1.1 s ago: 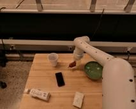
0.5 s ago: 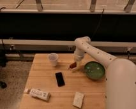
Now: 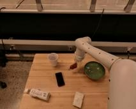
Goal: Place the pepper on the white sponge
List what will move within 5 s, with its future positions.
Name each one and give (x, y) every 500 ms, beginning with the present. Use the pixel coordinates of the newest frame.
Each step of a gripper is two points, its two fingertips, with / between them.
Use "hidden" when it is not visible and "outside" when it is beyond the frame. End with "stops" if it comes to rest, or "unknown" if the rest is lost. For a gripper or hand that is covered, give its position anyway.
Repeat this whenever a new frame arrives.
dark red pepper: (73, 66) (74, 67) (74, 68) (74, 69) (75, 71) (75, 72) (75, 73) (76, 74) (76, 75) (76, 77) (77, 79)
robot's right gripper: (76, 67)/(76, 66) (77, 68)/(76, 67) (77, 69)/(77, 68) (77, 70)/(77, 69) (78, 71)/(77, 71) (78, 72)/(78, 72) (78, 73)/(78, 73) (79, 74)/(78, 74) (79, 76)/(78, 75) (79, 78)/(79, 77) (80, 79)/(79, 78)

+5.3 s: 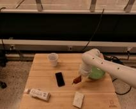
dark red pepper: (77, 80) (78, 82) (78, 84) (79, 86) (79, 88) (78, 90) (78, 91) stops
robot's right gripper: (80, 80)/(80, 79) (81, 82)/(80, 81) (81, 83)/(81, 83) (82, 86)/(81, 85) (82, 88)/(81, 87) (81, 89)/(81, 89) (81, 90)/(80, 89) (81, 91)/(80, 90) (82, 93)/(79, 89) (84, 95)/(78, 87) (84, 96)/(78, 87)

